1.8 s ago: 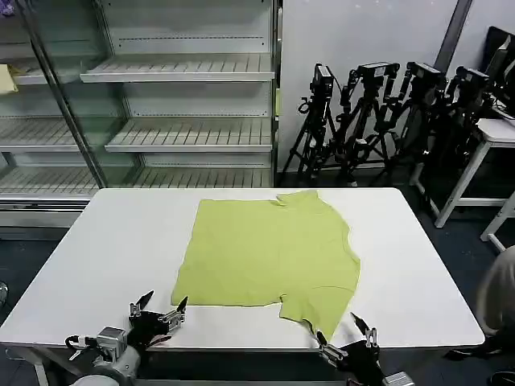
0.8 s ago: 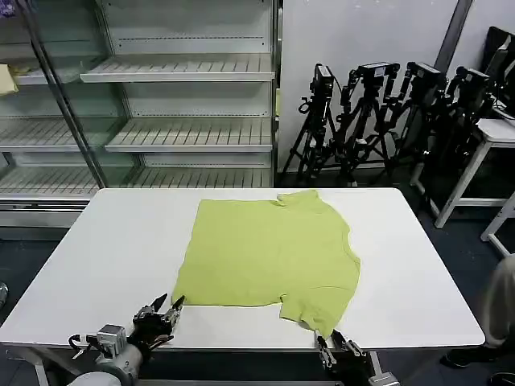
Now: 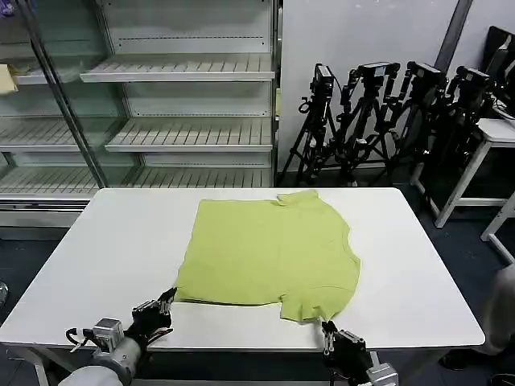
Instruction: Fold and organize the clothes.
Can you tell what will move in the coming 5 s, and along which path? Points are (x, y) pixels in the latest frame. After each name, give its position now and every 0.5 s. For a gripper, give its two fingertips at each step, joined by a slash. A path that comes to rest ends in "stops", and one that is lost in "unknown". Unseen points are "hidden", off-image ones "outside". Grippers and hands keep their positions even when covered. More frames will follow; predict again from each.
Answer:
lime green T-shirt: (271, 256) (271, 251) (271, 245) (271, 238) (270, 235) stops
robot's left gripper: (175, 287)/(175, 287) (182, 267)/(182, 267) (188, 249)/(188, 249) (192, 242)/(192, 242) (192, 240)/(192, 240) (190, 238)/(191, 238) (179, 238)/(203, 238) (175, 240)/(199, 239) (177, 251)/(202, 252) (190, 258)/(190, 258) (194, 262)/(194, 262)
robot's right gripper: (319, 304)/(319, 304) (326, 276)/(326, 276) (329, 255)/(329, 255) (328, 243)/(328, 243) (329, 236)/(329, 236) (330, 234)/(330, 234) (315, 237)/(340, 231) (328, 236)/(353, 231) (338, 252)/(365, 248) (349, 261)/(349, 261) (348, 266)/(348, 266)

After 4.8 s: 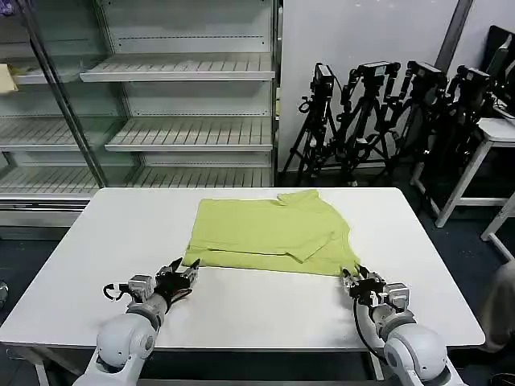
lime green T-shirt: (270, 233) (271, 234) (270, 240) (266, 256) (262, 272) (260, 278) stops
robot's left gripper: (191, 261)/(192, 261) (194, 262)/(195, 262) (191, 269)/(191, 269) (180, 292)/(181, 292) (166, 311)/(167, 311) (144, 301)/(174, 303) (156, 261)/(184, 264) (162, 236)/(186, 239) (168, 228)/(191, 230) (168, 230)/(190, 233) (179, 233)/(179, 233)
robot's right gripper: (347, 264)/(347, 264) (347, 268)/(347, 268) (349, 278)/(349, 278) (350, 298)/(350, 298) (351, 317)/(351, 317) (334, 309)/(365, 300) (319, 244)/(348, 240) (300, 208)/(325, 206) (300, 208)/(324, 208) (300, 214)/(323, 214) (310, 216)/(310, 216)

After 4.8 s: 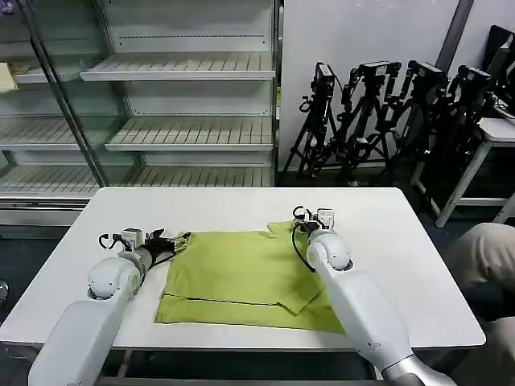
lime green T-shirt: (260, 279) (260, 279) (260, 279) (259, 278) (259, 279) (258, 282) (257, 288) (257, 292) stops
robot's left gripper: (169, 231)/(188, 233) (181, 234)/(182, 234) (183, 235)/(183, 235) (181, 232)/(182, 232) (179, 231)/(179, 231) (178, 236)/(179, 236) (175, 246)/(175, 246) (176, 257)/(176, 257) (176, 266)/(177, 266) (162, 266)/(187, 271) (155, 272)/(183, 274)
robot's right gripper: (299, 215)/(321, 215) (309, 217)/(309, 217) (305, 213)/(305, 213) (305, 207)/(305, 207) (309, 215)/(309, 215) (312, 229)/(312, 229) (315, 245)/(315, 245) (321, 251)/(321, 251) (323, 255)/(323, 255) (310, 262)/(337, 259) (320, 261)/(348, 258)

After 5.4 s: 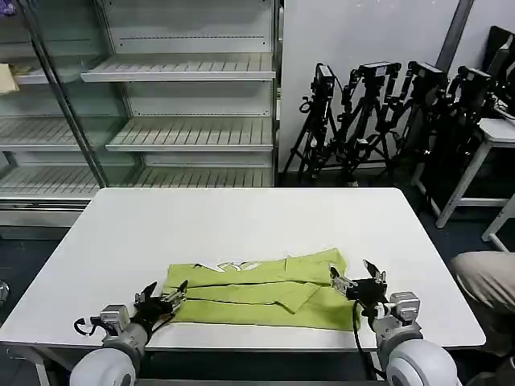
lime green T-shirt: (257, 293) (258, 293) (239, 292) (202, 289) (199, 288) (214, 289) (219, 290) stops
robot's left gripper: (173, 282)/(174, 282) (181, 287)/(182, 287) (171, 281)/(172, 281) (101, 261)/(101, 261) (149, 250)/(150, 250) (207, 262)/(207, 262) (235, 267)/(235, 267) (227, 259)/(254, 269) (224, 251)/(252, 259) (176, 262)/(204, 265) (184, 276)/(185, 276)
robot's right gripper: (330, 259)/(359, 256) (329, 259)/(359, 255) (331, 261)/(362, 258) (334, 261)/(364, 258) (344, 264)/(375, 261) (351, 263)/(382, 261) stops

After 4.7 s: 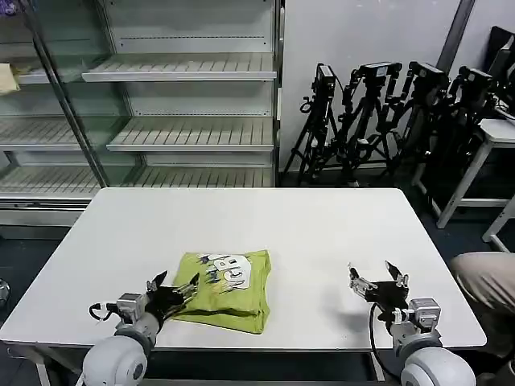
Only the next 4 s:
lime green T-shirt: (220, 291) (221, 291) (215, 290) (123, 272) (143, 271) (195, 276) (235, 273) (253, 276) (268, 282)
robot's left gripper: (171, 271)/(198, 273) (187, 279)/(188, 279) (188, 280)/(189, 280) (106, 260)/(107, 260) (93, 233)/(93, 233) (216, 264)/(216, 264) (261, 251)/(261, 251) (271, 245)/(300, 250) (245, 230)/(274, 236)
robot's right gripper: (349, 259)/(380, 257) (353, 258)/(384, 256) (352, 258)/(383, 256) (348, 256)/(379, 254) (349, 260)/(379, 258) (357, 256)/(389, 254) (369, 240)/(402, 237) (364, 226)/(397, 221) (353, 221)/(385, 216)

